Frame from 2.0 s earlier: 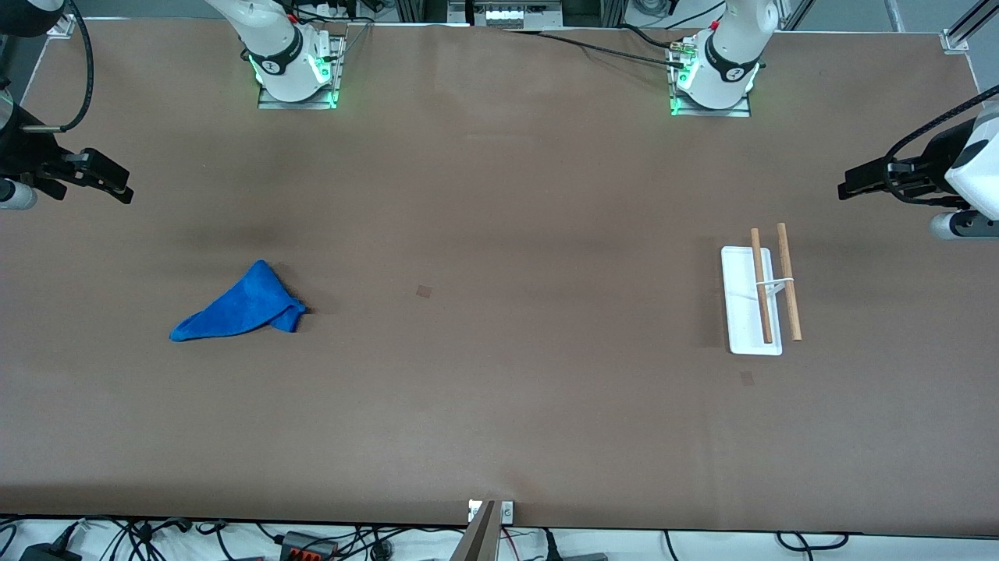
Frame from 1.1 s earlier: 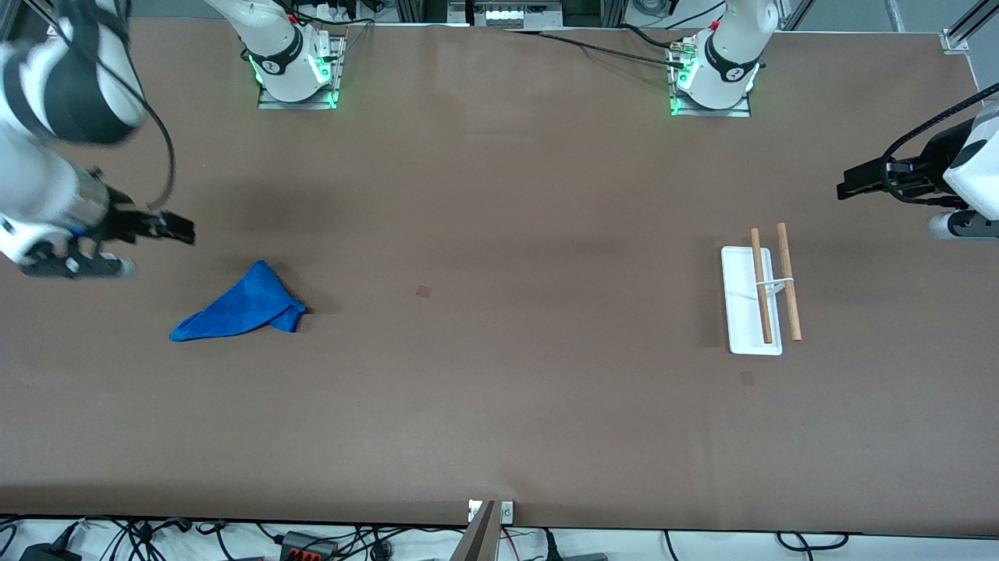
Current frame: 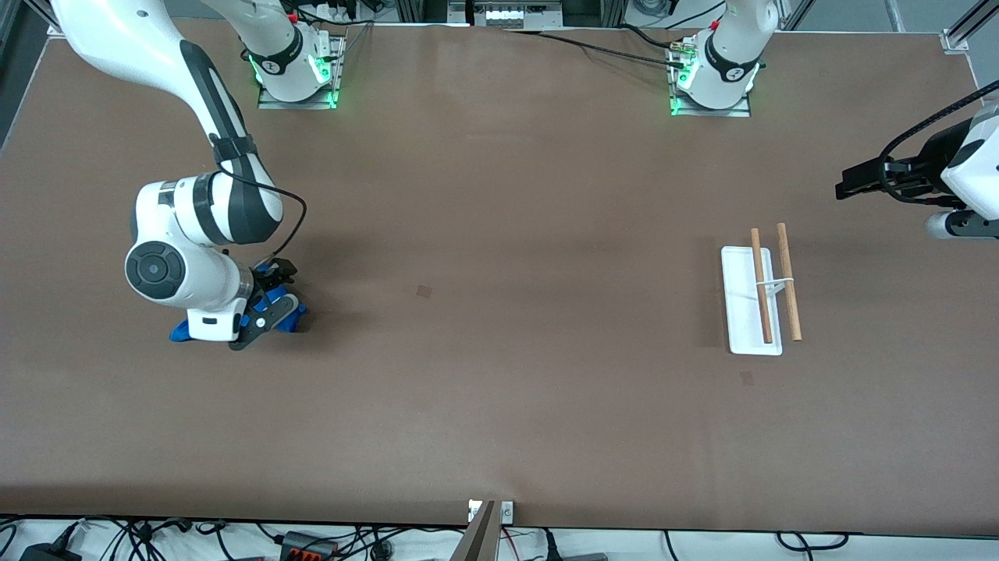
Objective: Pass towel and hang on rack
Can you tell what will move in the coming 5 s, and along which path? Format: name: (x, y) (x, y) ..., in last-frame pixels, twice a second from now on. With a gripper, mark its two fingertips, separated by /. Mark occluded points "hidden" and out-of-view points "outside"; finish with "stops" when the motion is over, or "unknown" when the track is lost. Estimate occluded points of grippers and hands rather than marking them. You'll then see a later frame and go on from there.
blue towel: (245, 307) (245, 307) (245, 307) (245, 307) (245, 307) (245, 307) (317, 308) (418, 306) (491, 265) (537, 264) (554, 270)
robot's left gripper: (839, 193)/(899, 193) (839, 193)/(899, 193) (839, 193)/(899, 193) (836, 192)/(896, 193) (836, 192)/(895, 193) (836, 192)/(895, 193) (836, 192)/(895, 193) (838, 192)/(897, 193) (833, 195)/(891, 197) (785, 211)/(830, 225) (735, 221)/(767, 253)
robot's right gripper: (250, 308)/(286, 280) (263, 323)/(277, 280) (280, 324)/(282, 281) (292, 321)/(290, 281) (294, 314)/(292, 288) (294, 301)/(294, 300) (321, 298)/(321, 297) (417, 290)/(418, 288) (506, 240)/(506, 239) (541, 239)/(541, 237) (569, 241)/(569, 239)

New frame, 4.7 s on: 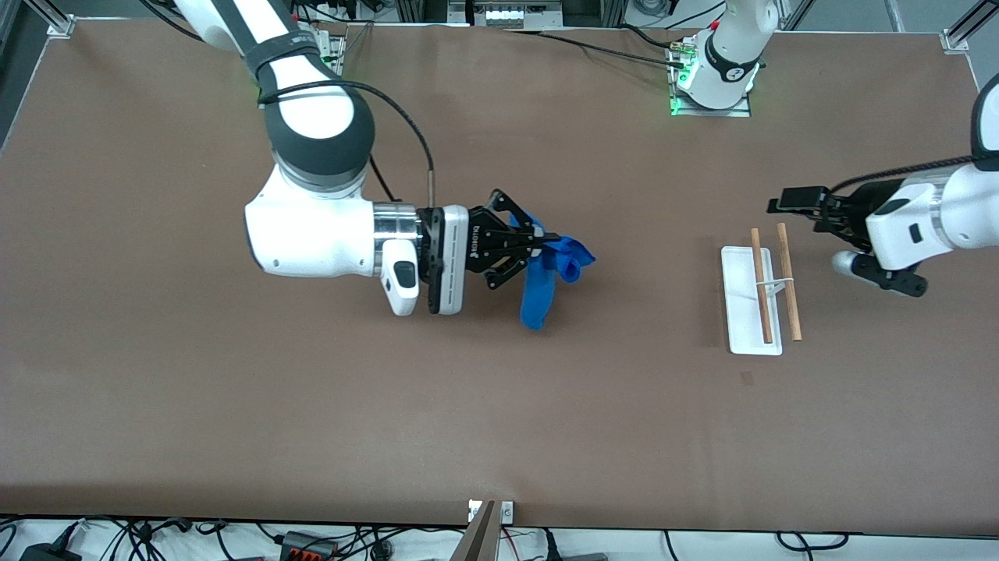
blue towel: (549, 270) (556, 269) (556, 267) (556, 268) (555, 270) (551, 270) (579, 272) (631, 274) (684, 275) (758, 267) (837, 252)
robot's left gripper: (769, 207)/(812, 225) (712, 239)/(738, 278) (635, 245)/(649, 294) (593, 235)/(604, 287) (583, 231)/(591, 277) (567, 232)/(573, 270) (569, 255)/(570, 263) (579, 272)/(579, 273) (661, 260)/(661, 261) (795, 234)/(795, 236) (877, 225)/(877, 226)
robot's right gripper: (559, 241)/(559, 240) (569, 241)/(569, 240) (569, 241)/(569, 240) (569, 242)/(569, 240) (568, 242)/(568, 241) (563, 247)/(564, 246) (565, 246)/(565, 244) (557, 269)/(564, 223) (538, 291)/(551, 229) (455, 328)/(483, 282) (345, 315)/(388, 299)

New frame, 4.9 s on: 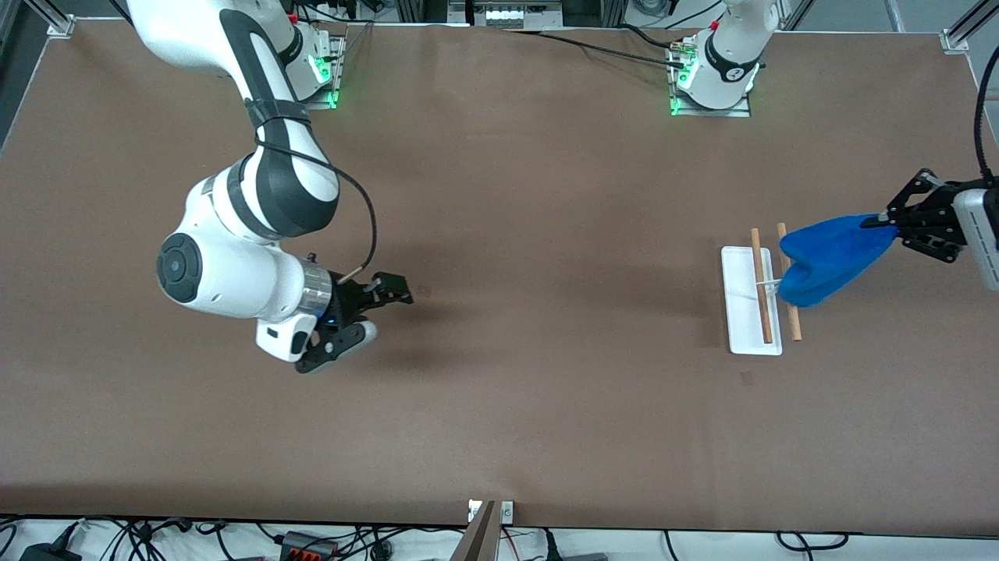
blue towel: (827, 256) (871, 241) (871, 232) (814, 231) (798, 235) (779, 245) (762, 256) (747, 267) (754, 268) (760, 266) (762, 263)
robot's left gripper: (864, 226)/(865, 227) (928, 205)/(928, 206) (889, 199)/(890, 199) (838, 199)/(839, 199) (818, 205)/(819, 205) (782, 218)/(784, 219) (755, 239)/(756, 240) (738, 252)/(750, 257) (741, 244)/(768, 253) (766, 242)/(799, 254) (807, 230)/(857, 247)
robot's right gripper: (366, 321)/(407, 299) (259, 303)/(306, 302) (211, 295)/(264, 303) (183, 290)/(238, 300) (183, 293)/(239, 303) (125, 290)/(182, 304) (112, 294)/(169, 308) (87, 294)/(142, 307) (42, 269)/(101, 279) (56, 250)/(117, 256) (63, 207)/(123, 214)

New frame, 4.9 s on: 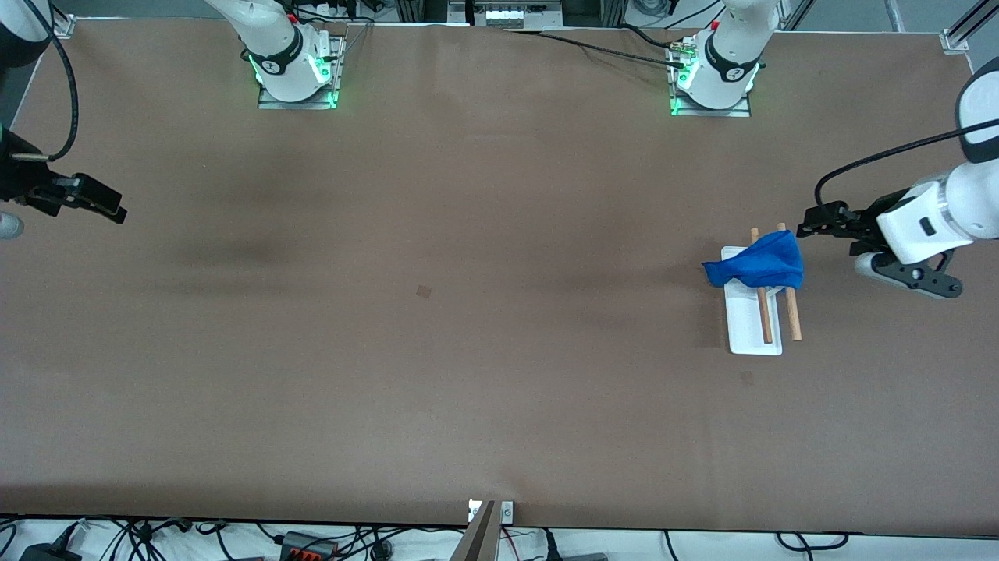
robot's left gripper: (799, 233)/(848, 249) (827, 228)/(879, 243) (842, 218)/(901, 224) (826, 207)/(886, 209) (832, 208)/(891, 208) (842, 198)/(900, 199) (842, 192)/(900, 195) (834, 192)/(892, 196) (833, 190)/(891, 194) (820, 179)/(877, 186) (823, 180)/(880, 186)

